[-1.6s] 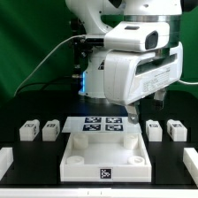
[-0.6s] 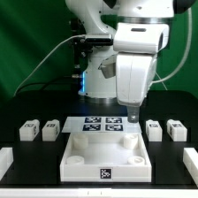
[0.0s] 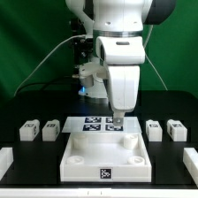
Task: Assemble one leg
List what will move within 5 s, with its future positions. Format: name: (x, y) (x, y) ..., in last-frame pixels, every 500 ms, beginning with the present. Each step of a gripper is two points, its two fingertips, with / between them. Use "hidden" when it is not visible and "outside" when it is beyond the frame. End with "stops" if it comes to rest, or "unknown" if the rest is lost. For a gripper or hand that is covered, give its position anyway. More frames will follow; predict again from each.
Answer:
white square tabletop: (106, 157) (106, 157) (106, 156) (106, 156) (107, 155) (112, 158) (135, 164) (150, 170) (151, 171) stops
gripper: (117, 124)/(112, 111) (107, 132)/(103, 119) (104, 146)/(104, 132) (104, 142)/(104, 136) (104, 140)/(104, 138) (105, 140)/(105, 139) (130, 148)/(129, 146) (142, 153)/(141, 151) (142, 155)/(141, 152) (143, 161)/(140, 147) (142, 162)/(139, 146)

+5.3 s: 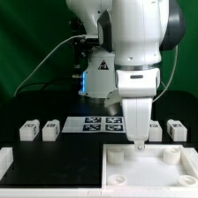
white table leg with tags: (177, 130) (177, 130) (177, 130) (177, 130) (177, 130) (177, 130) (177, 130) (177, 130) (181, 130) (183, 130) (185, 127)
gripper: (140, 154)/(140, 139) (156, 128)/(171, 118) (161, 125)/(187, 118) (175, 124)/outside (171, 120)/outside (173, 122)/outside (172, 126)/outside (171, 130)/(196, 129) (173, 130)/(195, 129) (178, 130)/(190, 129) (180, 126)/(192, 125)

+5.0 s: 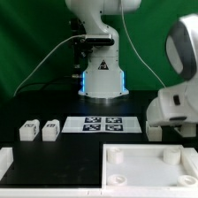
white table leg with tags: (185, 127) (179, 96) (186, 96) (193, 96) (196, 101) (196, 116) (191, 139) (189, 147) (188, 153) (188, 160) (188, 160)
gripper: (180, 126)/(192, 125) (174, 95)/(187, 93) (176, 94)/(190, 92) outside (196, 95)/outside (196, 114)/outside (182, 130)/outside (177, 142)/(194, 139) (178, 144)/(194, 141) (179, 153)/(195, 150) (178, 153)/(195, 150)

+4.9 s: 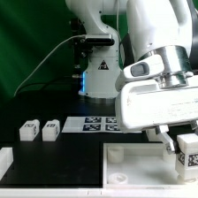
gripper: (178, 153)/(195, 150) (169, 156)/outside (168, 156)/outside (171, 138)/outside (177, 142)/outside (178, 146)/outside (175, 143)/outside (174, 153)/outside (184, 151)/outside (178, 153)/outside (175, 151)/(193, 153)

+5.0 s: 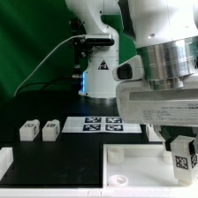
white table leg with tags: (185, 161) (186, 161) (188, 162) (188, 162) (188, 162) (191, 162) (190, 163) (190, 163) (189, 163) (188, 163) (188, 163)
gripper: (175, 151)/(193, 153) (181, 148)/(191, 154) (179, 146)/outside (173, 145)/outside (176, 151)/outside (184, 149)/outside (189, 149)/outside (184, 147)/outside (174, 151)/outside (175, 154)/outside (181, 153)/outside

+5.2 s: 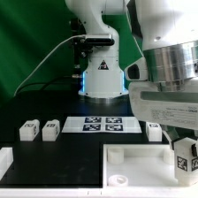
white table leg with tags: (187, 163) (188, 164) (190, 165) stops
gripper: (181, 151)/(196, 155) (185, 150)/(195, 156) (191, 151)/(196, 157) (178, 150)/outside (172, 160)/outside (182, 158)/outside (186, 157)/(196, 162) (192, 157)/(196, 163) (177, 157)/outside (170, 160)/outside (180, 161)/outside

